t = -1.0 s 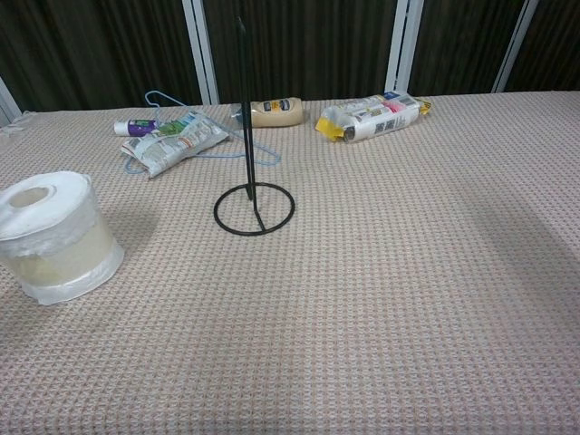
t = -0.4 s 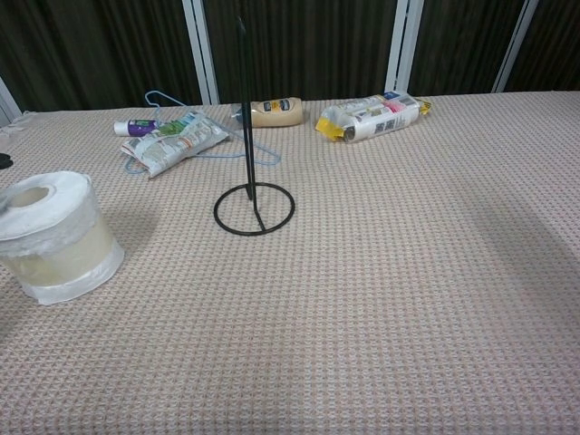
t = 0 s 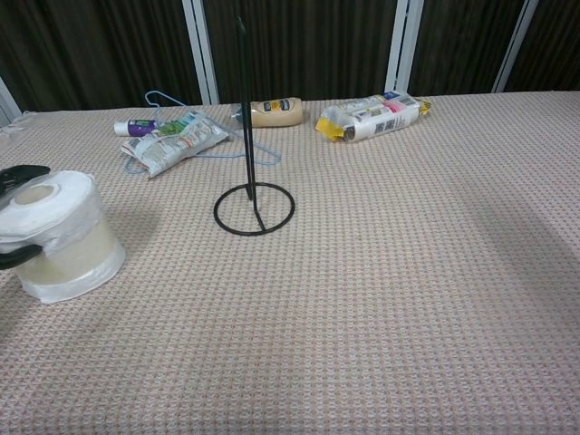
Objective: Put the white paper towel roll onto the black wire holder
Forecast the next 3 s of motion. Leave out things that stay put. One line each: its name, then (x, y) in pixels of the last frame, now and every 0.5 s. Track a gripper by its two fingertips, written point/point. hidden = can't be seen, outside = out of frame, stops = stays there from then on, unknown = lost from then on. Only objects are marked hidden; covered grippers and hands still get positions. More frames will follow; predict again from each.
white paper towel roll: (57, 236) (59, 197) (109, 23) (200, 1) (230, 0) (231, 23) (232, 50)
black robot gripper: (50, 169)/(43, 249) (49, 138)/(44, 195) (95, 0)/(82, 0) outside outside outside (231, 0)/(222, 0)

